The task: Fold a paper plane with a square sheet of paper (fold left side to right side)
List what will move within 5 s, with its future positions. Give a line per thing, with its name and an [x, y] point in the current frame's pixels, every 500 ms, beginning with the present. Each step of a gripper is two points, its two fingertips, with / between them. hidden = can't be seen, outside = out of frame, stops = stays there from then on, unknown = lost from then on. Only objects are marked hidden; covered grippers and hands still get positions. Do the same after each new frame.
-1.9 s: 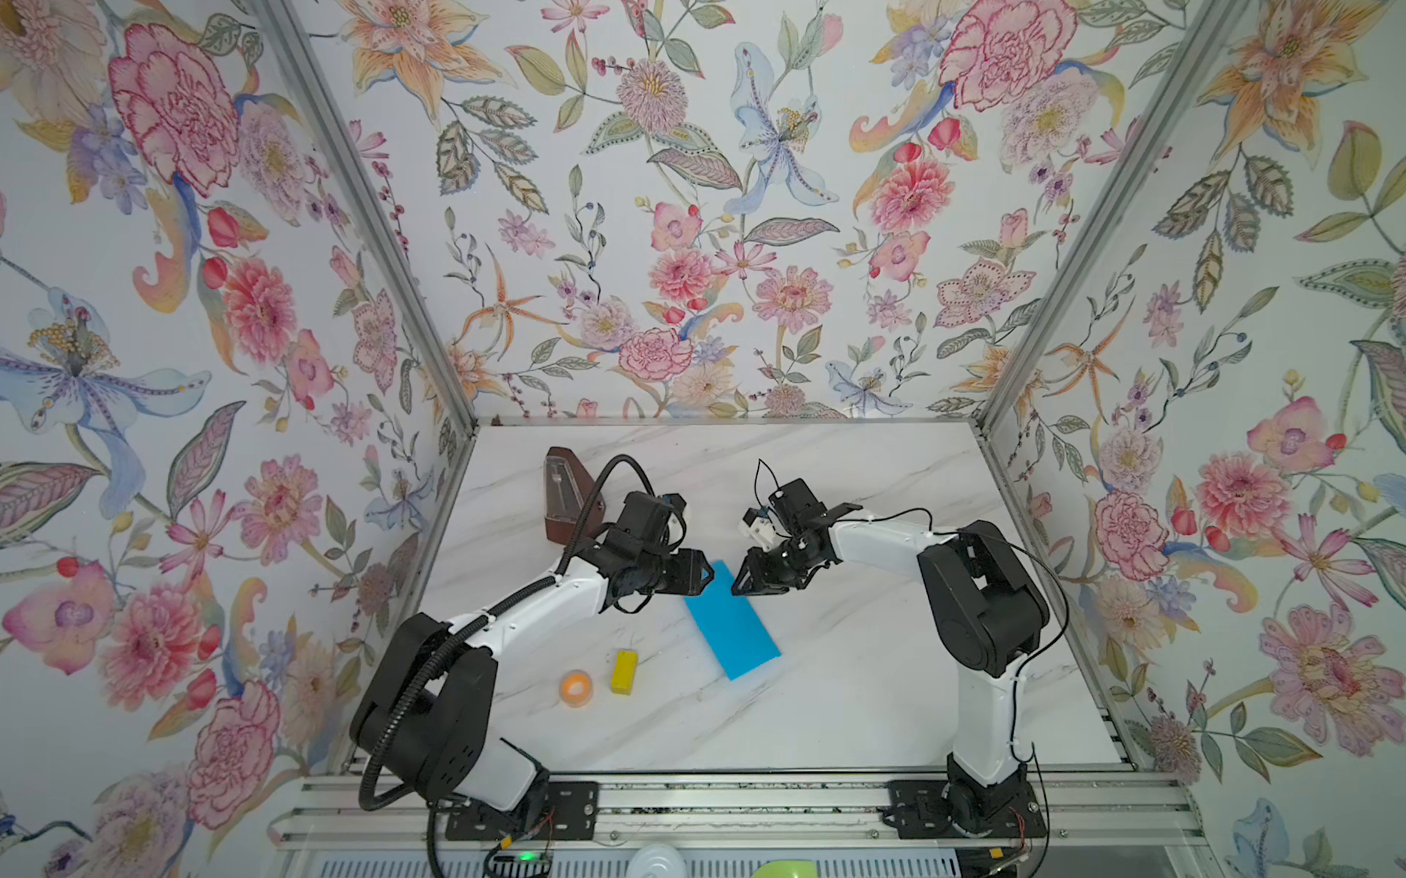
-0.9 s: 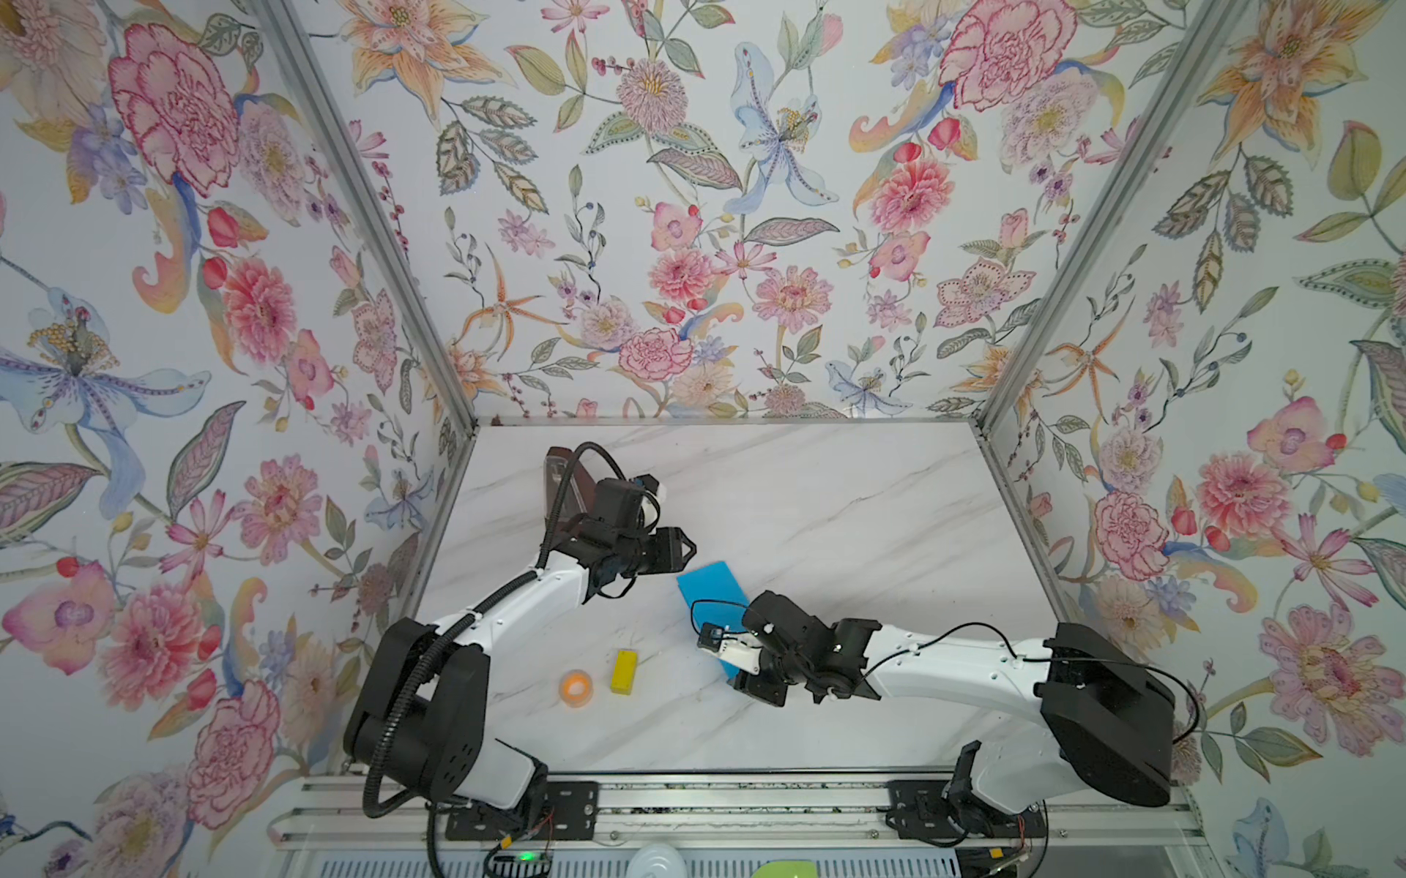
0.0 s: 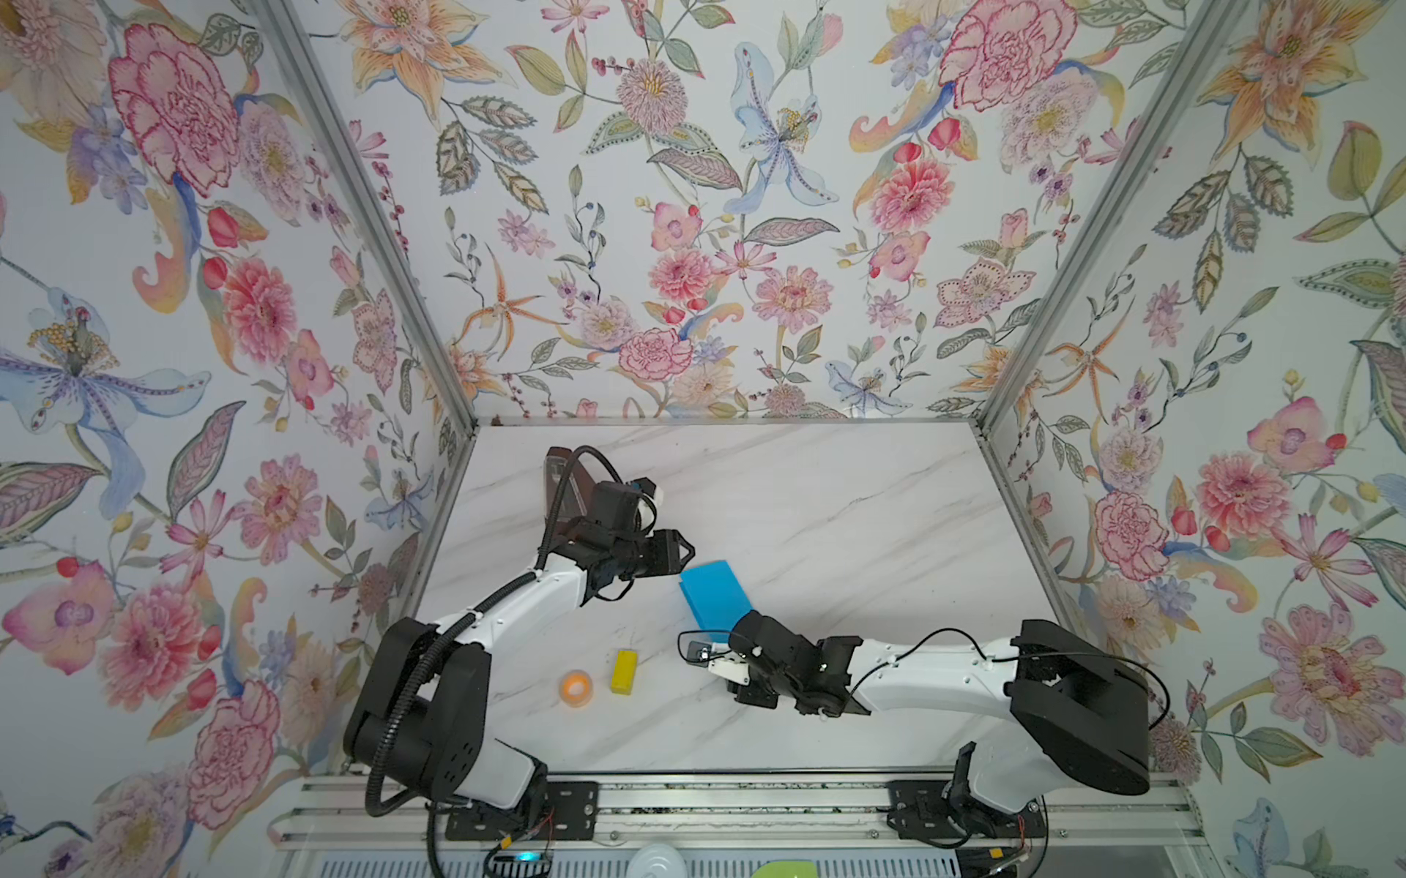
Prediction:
left gripper: [696, 549]/[685, 566] [696, 549]/[685, 566] [705, 562]/[694, 575] [725, 577]/[716, 588] [723, 597]/[714, 608] stops
right gripper: [729, 687]/[738, 698] [736, 685]/[743, 696] [740, 687]/[749, 698] [707, 672]/[718, 683] [707, 656]/[716, 665] [717, 652]/[725, 661] [726, 648]/[733, 657] stops

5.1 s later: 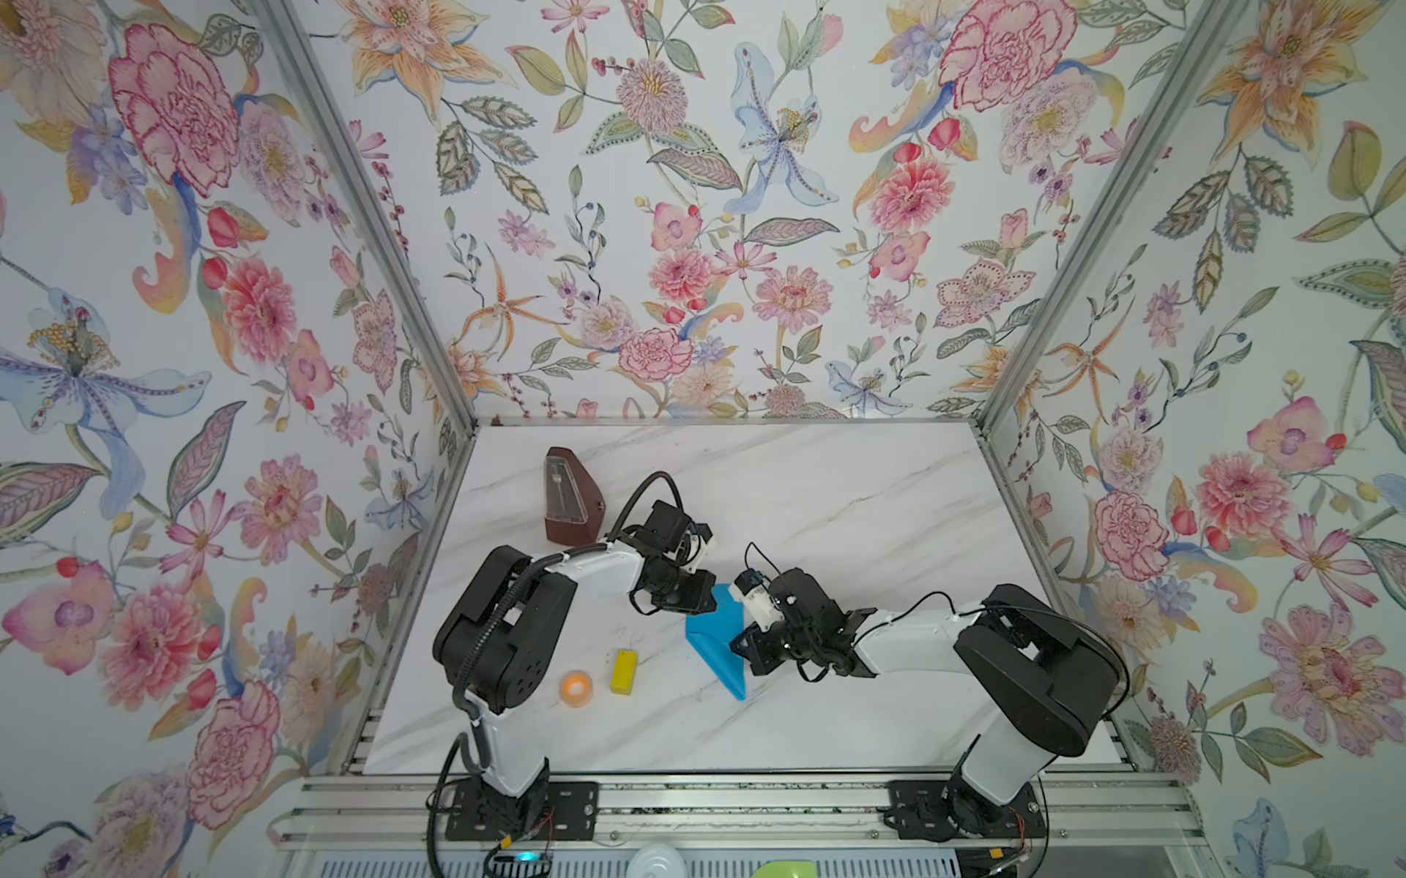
left gripper: [716, 601]/[707, 610] [714, 608]/[705, 615] [714, 608]/[705, 615] [721, 613]/[712, 621] [725, 630]/[716, 637] [721, 650]/[712, 657] [720, 652]/[711, 659] [726, 649]/[718, 657] [733, 646]/[727, 655] stops

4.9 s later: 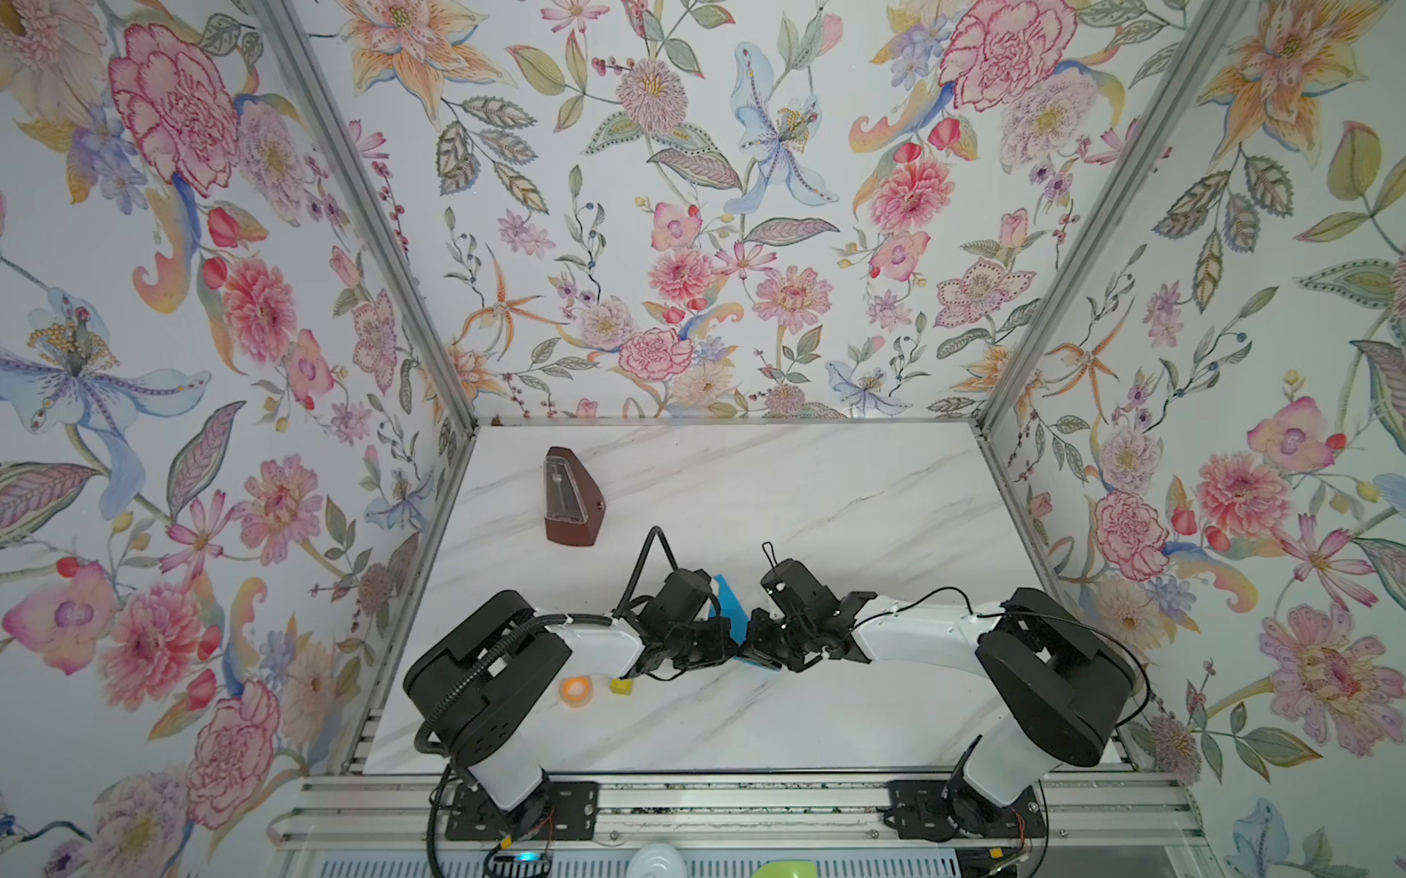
left gripper: [736, 645]/[729, 654] [736, 645]/[729, 654] [738, 645]/[732, 654] [738, 645]/[732, 654] [738, 645]/[732, 654] [740, 638]/[732, 647] [742, 636]/[733, 644] [741, 654]/[732, 660] [741, 652]/[732, 658] [730, 650]/[721, 657] [705, 646]/[697, 653]
right gripper: [743, 643]/[747, 652] [743, 645]/[747, 654] [764, 663]/[771, 669] [786, 668]/[793, 677] [765, 656]/[771, 664] stops

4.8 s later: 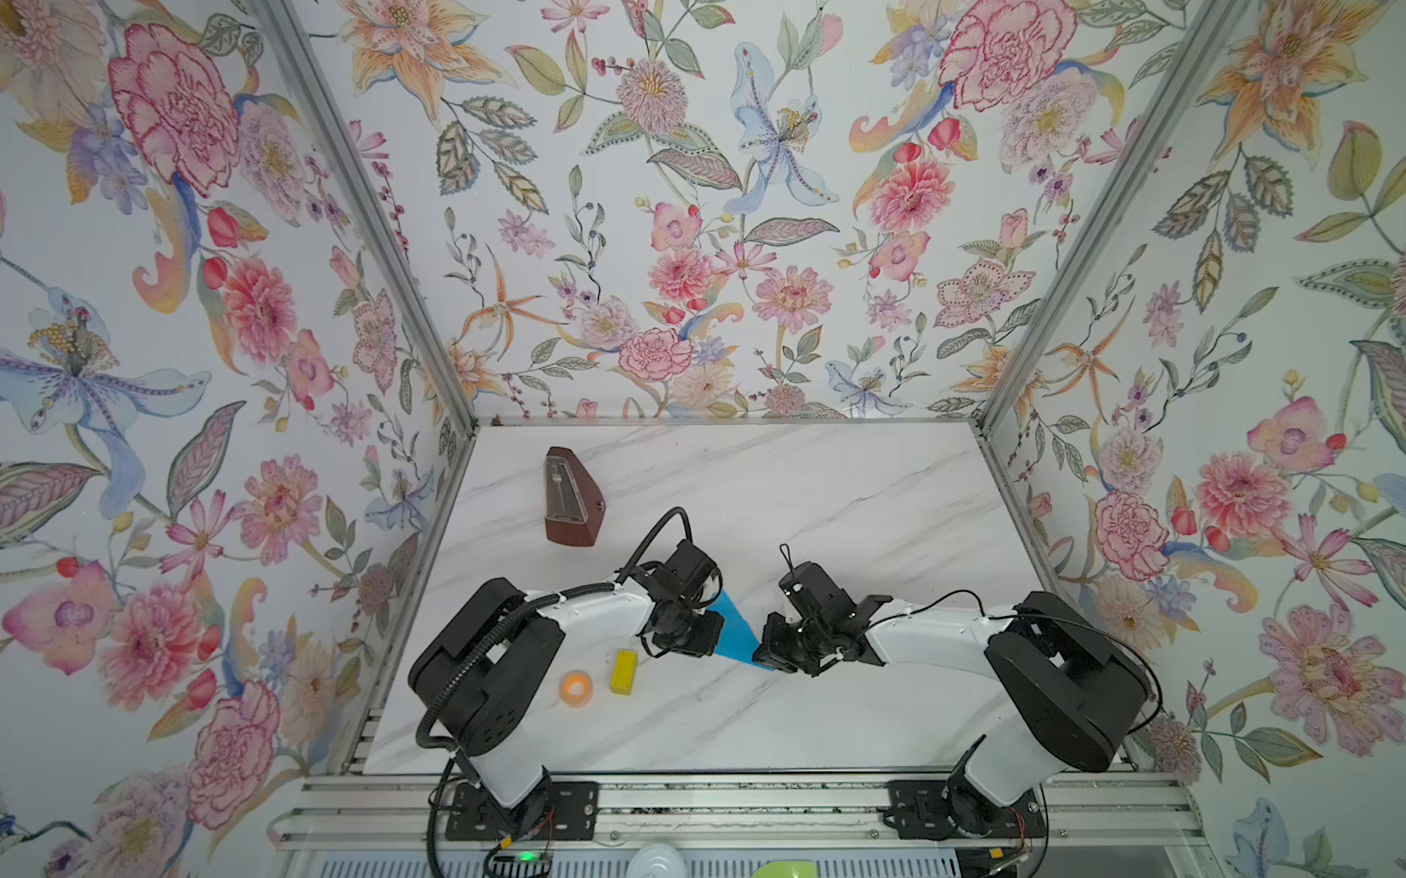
right gripper: [753, 656]/[760, 663] [755, 656]/[762, 665] [761, 648]/[768, 657] [759, 651]/[765, 660] [747, 669]/[753, 676] [740, 678]/[747, 685] [740, 678]/[747, 685] [743, 668]/[749, 675] [743, 644]/[751, 654] [741, 626]/[751, 637] [736, 623]/[748, 634]

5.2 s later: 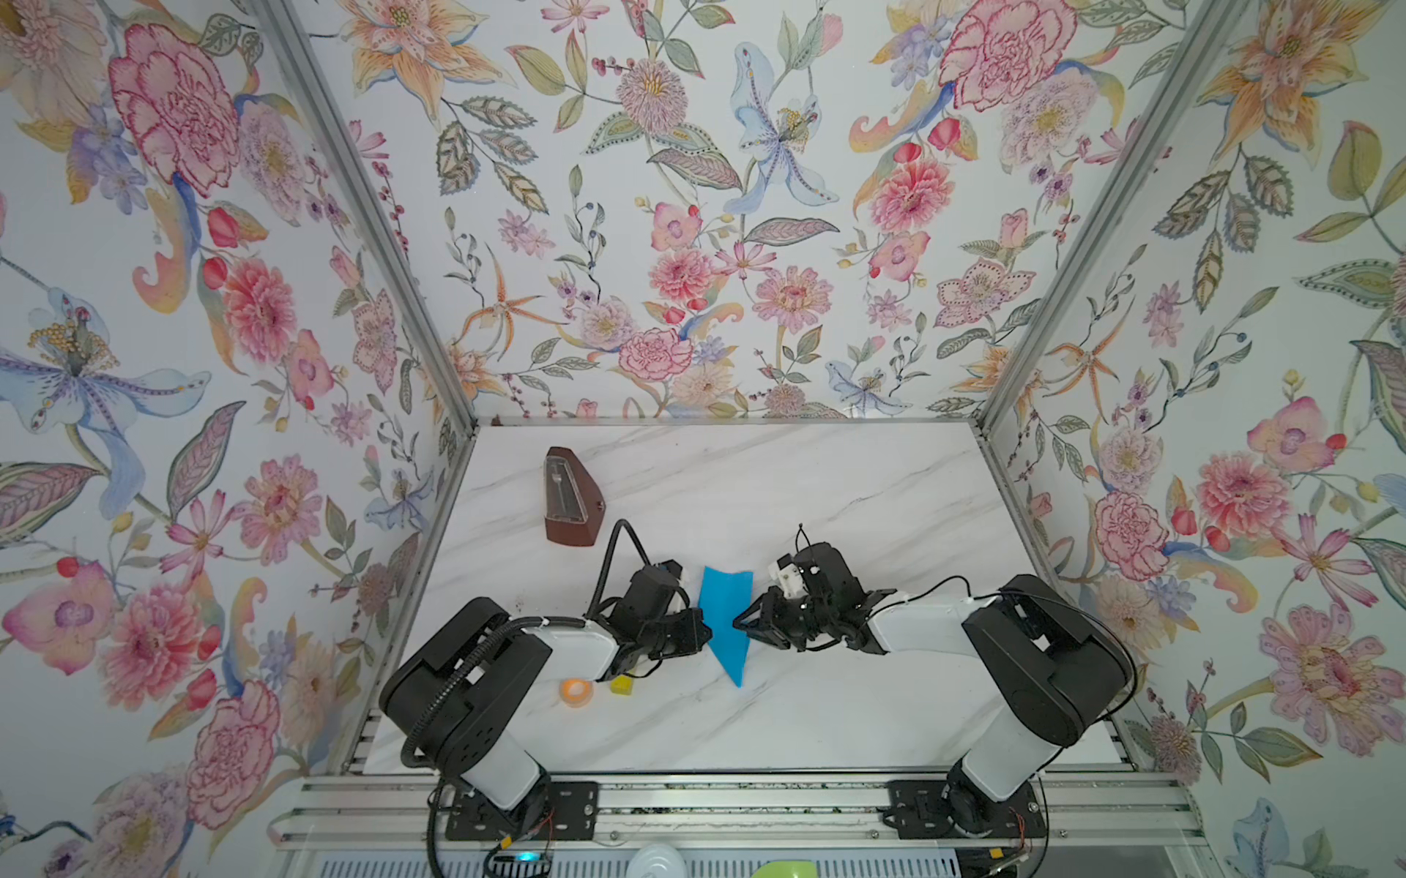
left gripper: [712, 630]/[705, 643] [711, 629]/[705, 642] [709, 627]/[704, 639] [707, 626]/[703, 637] [723, 623]/[716, 632] [738, 621]/[732, 630] stops
right gripper: [734, 623]/[747, 634] [735, 640]/[747, 652] [738, 647]/[747, 656] [740, 654]/[747, 661] stops

